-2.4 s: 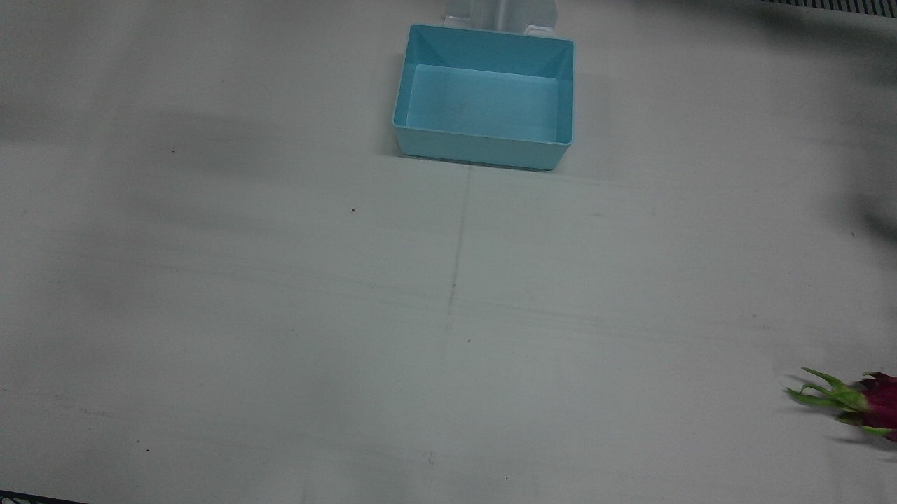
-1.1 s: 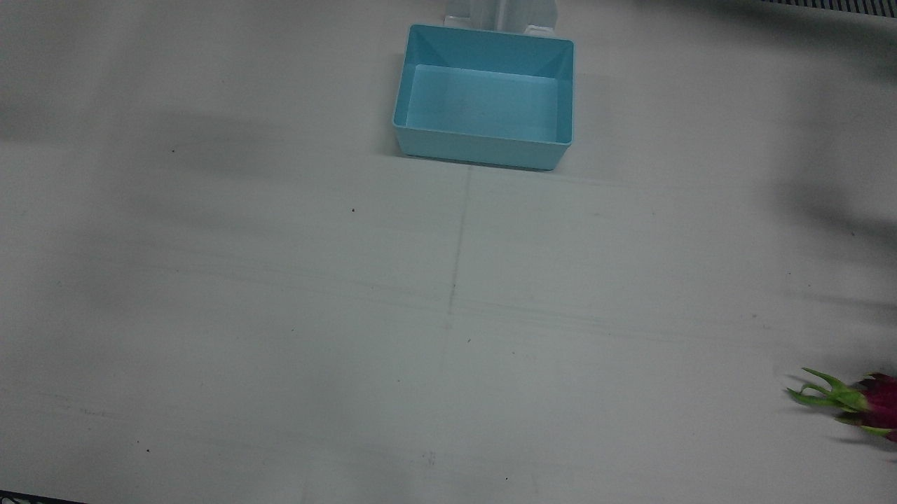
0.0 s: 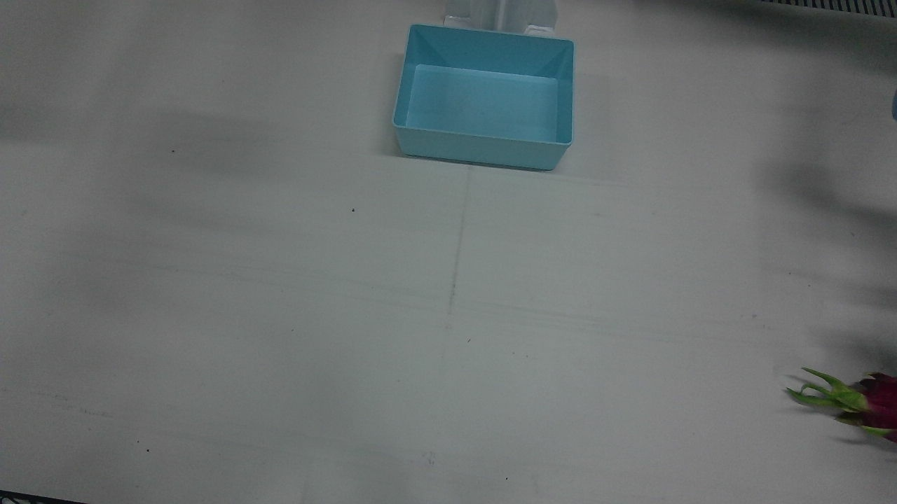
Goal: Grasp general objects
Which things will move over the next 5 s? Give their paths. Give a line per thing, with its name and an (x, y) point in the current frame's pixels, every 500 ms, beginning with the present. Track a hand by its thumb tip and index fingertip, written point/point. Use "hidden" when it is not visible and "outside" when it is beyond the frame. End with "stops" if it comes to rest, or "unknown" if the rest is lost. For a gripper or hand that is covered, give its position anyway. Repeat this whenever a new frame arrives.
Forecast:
white five-fingered robot hand: outside outside outside (821, 321)/(896, 435) (820, 328)/(896, 442) (819, 335)/(896, 449) (818, 342)/(896, 456) (817, 347)/(896, 461) (816, 352)/(896, 466) (814, 360)/(893, 470) (814, 368)/(887, 471)

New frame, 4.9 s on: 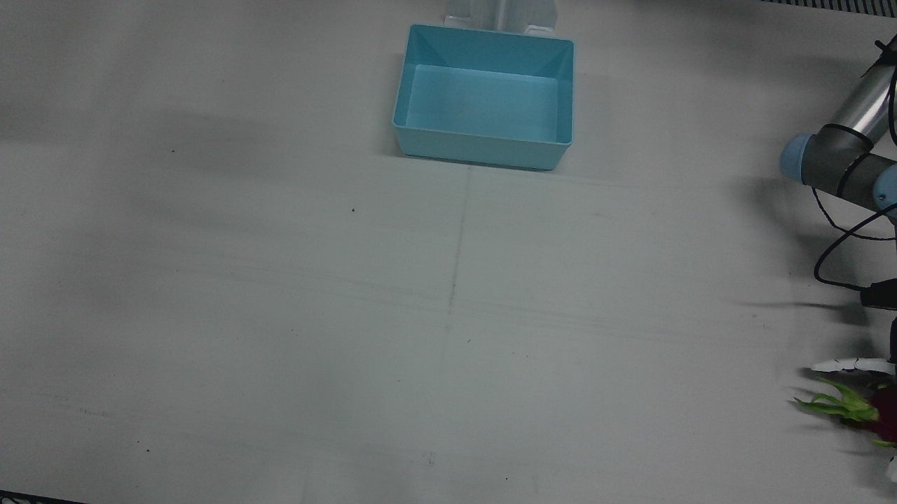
red dragon fruit with green leaves: (879, 413) (876, 408) (874, 403) (872, 398) (844, 380) (812, 351) (773, 303) (735, 255) (685, 196) (612, 115) (539, 34)
white five-fingered robot hand: (813, 368)/(889, 473) (821, 369)/(879, 454) (830, 369)/(870, 434) (838, 370)/(861, 415) (815, 349)/(829, 391) (788, 316)/(796, 355) (755, 262)/(762, 298) (721, 209)/(727, 242) (677, 149)/(680, 177) (612, 78)/(607, 94) (547, 6)/(535, 11)

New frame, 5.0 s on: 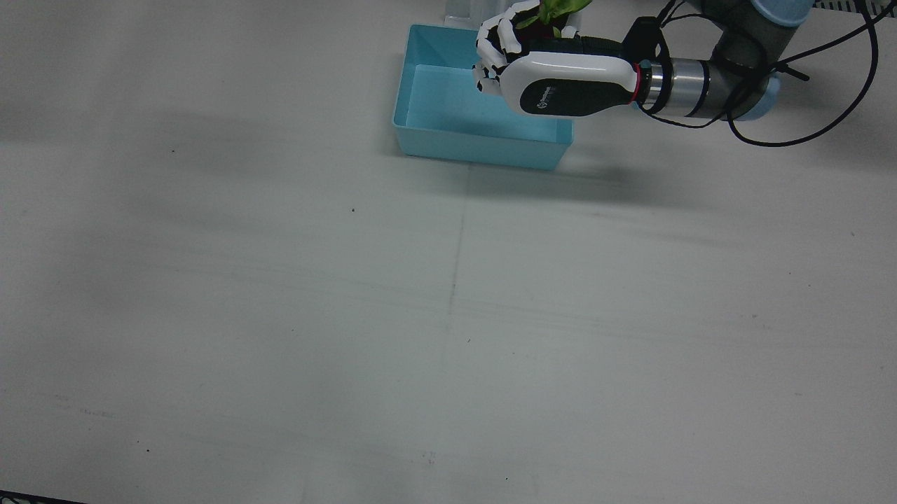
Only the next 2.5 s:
red dragon fruit with green leaves: (534, 28) hidden hidden hidden (476, 35) (456, 93)
white five-fingered robot hand: (542, 1)/(530, 6) (516, 1)/(484, 4) (490, 0)/(438, 2) (463, 0)/(392, 0) (460, 0)/(379, 0) (464, 0)/(384, 0)

